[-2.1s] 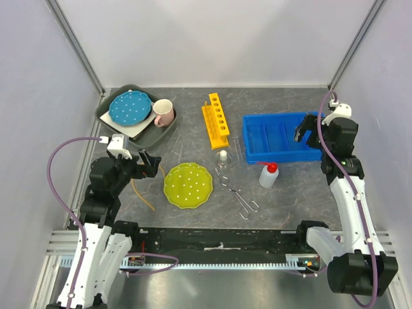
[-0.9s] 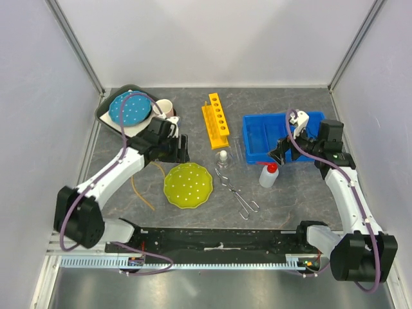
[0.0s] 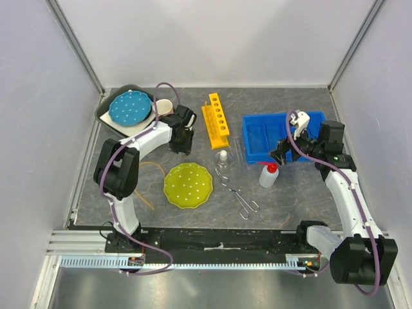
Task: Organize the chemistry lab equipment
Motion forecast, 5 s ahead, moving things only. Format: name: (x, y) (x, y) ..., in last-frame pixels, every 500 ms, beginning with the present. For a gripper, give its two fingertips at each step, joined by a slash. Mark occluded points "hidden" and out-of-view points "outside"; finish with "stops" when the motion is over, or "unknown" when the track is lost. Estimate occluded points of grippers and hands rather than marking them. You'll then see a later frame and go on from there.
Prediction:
glass test tube: (180, 153) (180, 153) (183, 152) (190, 151) (204, 153) (227, 171) (228, 172) (228, 172) (225, 161) (216, 126) (208, 113)
robot's left gripper: (179, 153)/(188, 154) (179, 153)/(186, 154) (182, 154)/(186, 154) (189, 146)/(192, 147) (205, 152)/(208, 153) (227, 170)/(230, 172) (226, 170)/(229, 171) (227, 170)/(230, 172) (215, 166)/(228, 174) (179, 157)/(199, 168) (170, 164)/(190, 174)
robot's right gripper: (269, 153)/(283, 140) (268, 154)/(283, 141) (268, 154)/(282, 141) (268, 154)/(282, 141) (262, 159)/(271, 145) (235, 161)/(239, 152) (225, 163)/(229, 157) (225, 161)/(226, 160) (223, 151)/(225, 150) (214, 110)/(216, 107) (201, 94)/(203, 92)

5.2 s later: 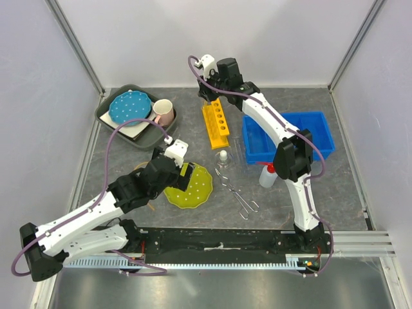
glass test tube: hidden hidden hidden hidden (171, 152) (171, 152) (171, 152) (171, 152) (172, 152) (176, 149) (184, 142)
robot's left gripper: (168, 163)/(189, 173) (168, 163)/(188, 173) (168, 163)/(188, 173) (166, 161)/(187, 171) (169, 164)/(188, 167) (171, 158)/(189, 159) (173, 150)/(183, 151) (170, 150)/(177, 151) (171, 153)/(175, 154) (176, 152)/(179, 152) (184, 134)/(186, 135)
robot's right gripper: (200, 93)/(203, 91) (202, 94)/(205, 91) (202, 97)/(205, 94) (202, 102)/(206, 98) (202, 109)/(214, 94) (234, 159)/(242, 141) (248, 157)/(258, 141) (248, 158)/(258, 142) (248, 158)/(258, 142) (247, 159)/(256, 143) (246, 161)/(254, 145)

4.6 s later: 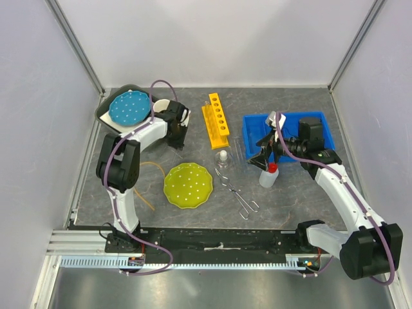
glass test tube: (178, 147) (186, 139) (192, 145) (192, 155) (191, 160) (193, 159) (196, 143) (205, 115) (208, 107) stops
robot's left gripper: (179, 148)/(181, 149) (186, 129)/(189, 129) (193, 149)/(195, 150) (191, 158)/(193, 159) (192, 160)/(194, 162) (194, 162)/(195, 163) (177, 148)/(191, 152) (161, 159)/(179, 164) stops
robot's right gripper: (247, 160)/(255, 144) (245, 162)/(252, 146) (228, 157)/(233, 144) (194, 145)/(201, 137) (187, 148)/(193, 143) (188, 143)/(190, 142) (195, 115)/(197, 113) (197, 86)/(200, 83) (198, 85)/(201, 83) (200, 87)/(203, 84) (202, 91)/(205, 89)

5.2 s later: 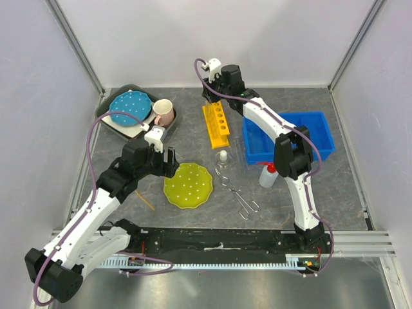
glass test tube: (169, 143) (169, 143) (169, 143) hidden (169, 143) (169, 143) (169, 143) (172, 144) (177, 138) (186, 144) (196, 159)
robot's left gripper: (161, 159)/(178, 164) (161, 159)/(178, 164) (163, 162)/(179, 166) (174, 165)/(188, 168) (177, 150)/(185, 151) (166, 144)/(174, 146) (165, 146)/(174, 148) (173, 148)/(176, 148) (177, 144)/(180, 145) (185, 147)/(187, 148) (194, 164)/(196, 166)
robot's right gripper: (203, 94)/(207, 91) (201, 98)/(212, 89) (219, 126)/(229, 107) (241, 161)/(251, 145) (247, 154)/(258, 138) (247, 154)/(258, 138) (247, 154)/(258, 138) (247, 154)/(258, 138) (247, 155)/(257, 139) (239, 157)/(246, 143) (203, 151)/(209, 141)

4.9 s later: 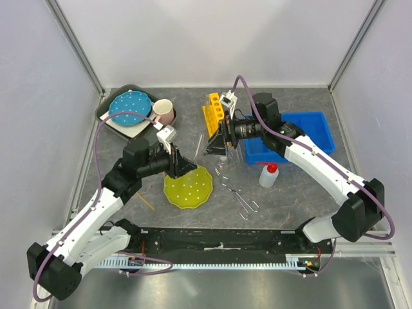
glass test tube: (196, 158) (199, 167) (202, 160) (209, 118) stops
robot's left gripper: (194, 164)/(196, 165) (200, 169)/(202, 170) (198, 166)/(204, 170) (171, 146)/(186, 152) (165, 154)/(180, 161) stops
robot's right gripper: (203, 152)/(209, 141) (198, 151)/(205, 146) (200, 146)/(201, 145) (206, 98)/(209, 96) (206, 94)/(209, 92) (206, 94)/(209, 91) (206, 94)/(209, 92) (206, 94)/(208, 92) (205, 98)/(208, 97) (206, 105)/(209, 102) (207, 107)/(218, 98)

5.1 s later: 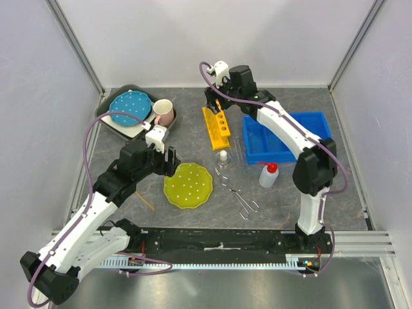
glass test tube: (209, 111) (209, 111) (209, 111) (206, 111) (193, 112) stops
glass test tube: (210, 109) (210, 109) (210, 109) (208, 109) (198, 112) stops
glass test tube: (212, 117) (212, 117) (212, 117) (210, 116) (202, 116) stops
yellow test tube rack: (216, 122) (216, 122) (216, 122) (215, 122) (207, 121) stops
robot's right gripper: (208, 105)/(220, 95) (221, 122)/(235, 109) (220, 131)/(233, 122) (217, 135)/(226, 128) (219, 129)/(225, 123) (221, 127)/(229, 119) (222, 122)/(233, 110) (234, 133)/(245, 120) (231, 154)/(234, 149) (232, 158)/(234, 156) (228, 164)/(230, 162)

